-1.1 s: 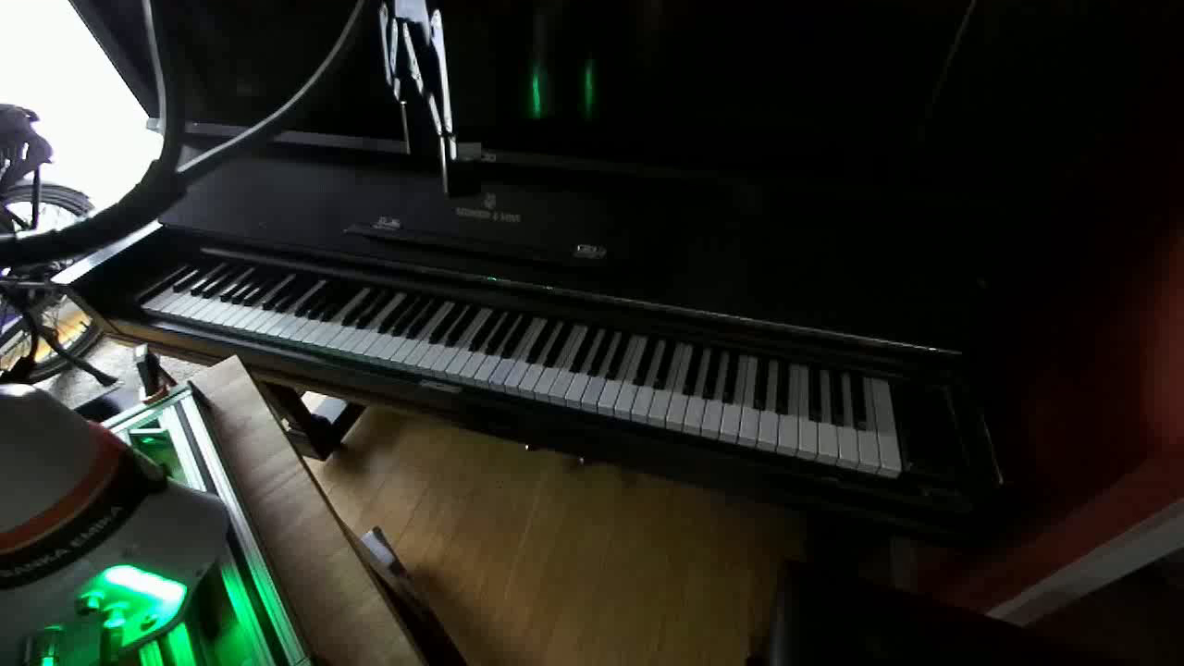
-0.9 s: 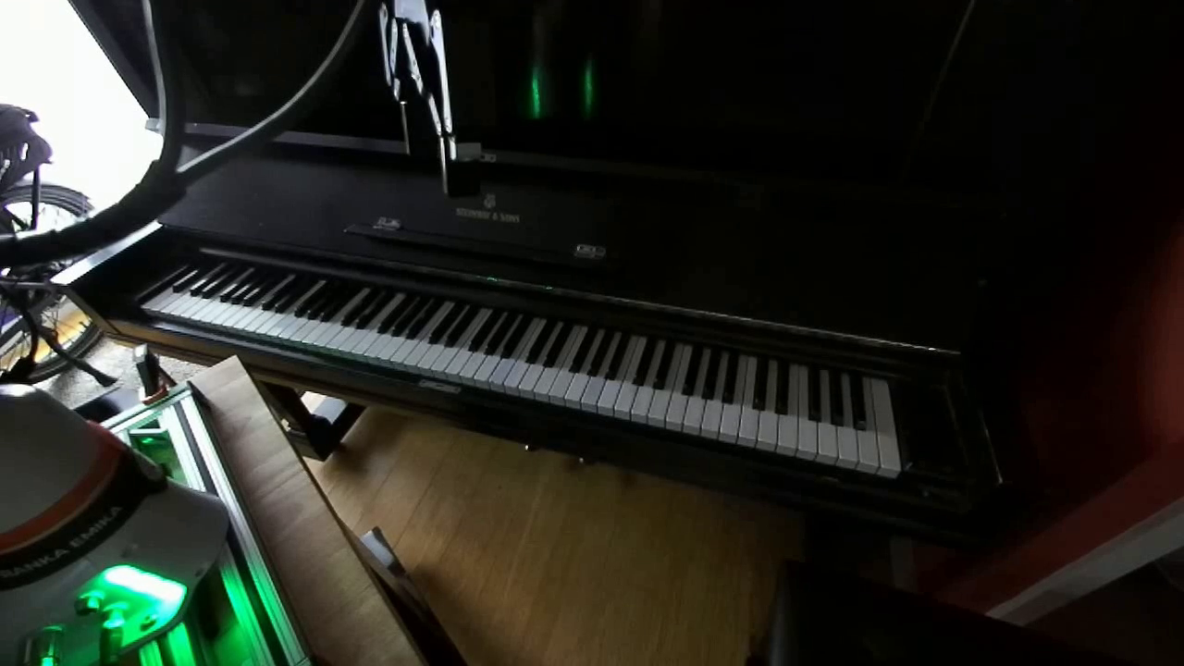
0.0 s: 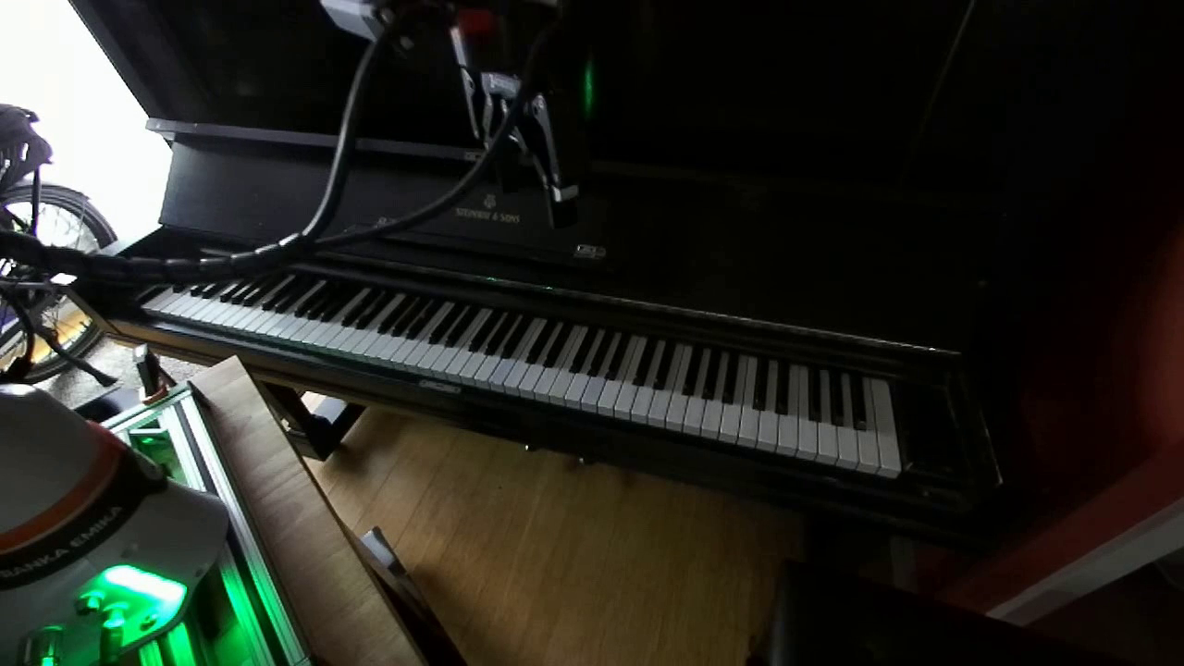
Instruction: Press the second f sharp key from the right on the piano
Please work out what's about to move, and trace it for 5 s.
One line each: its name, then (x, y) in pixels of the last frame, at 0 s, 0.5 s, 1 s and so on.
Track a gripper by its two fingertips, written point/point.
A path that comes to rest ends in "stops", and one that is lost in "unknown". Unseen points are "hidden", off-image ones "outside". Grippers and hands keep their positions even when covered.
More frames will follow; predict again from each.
gripper: (565, 225)/(516, 195) (612, 292)/(568, 253) (614, 297)/(570, 257) (630, 330)/(577, 297) (636, 353)/(600, 335) (643, 369)/(639, 367) (652, 366)/(651, 365) (660, 370)/(659, 369) (661, 377)/(660, 377) (662, 376)/(661, 375) (689, 360)/(659, 349)

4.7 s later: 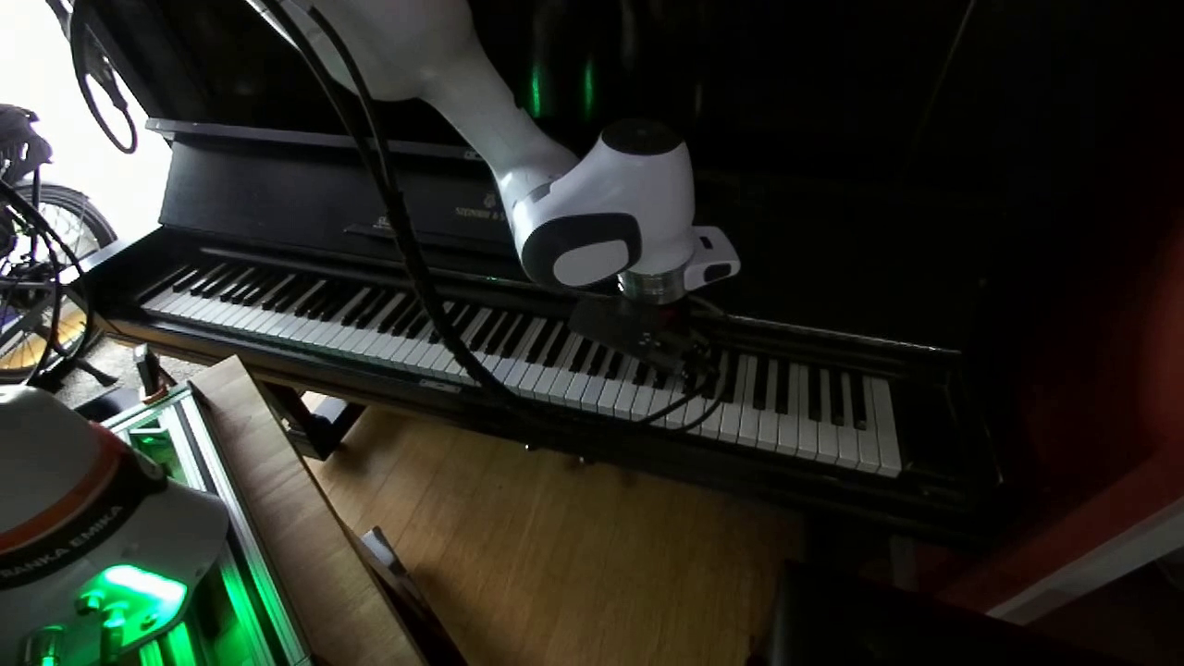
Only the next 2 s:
gripper: (673, 372)/(661, 367) (701, 347)/(655, 332) (706, 320)/(647, 300) (693, 305)/(631, 281) unknown

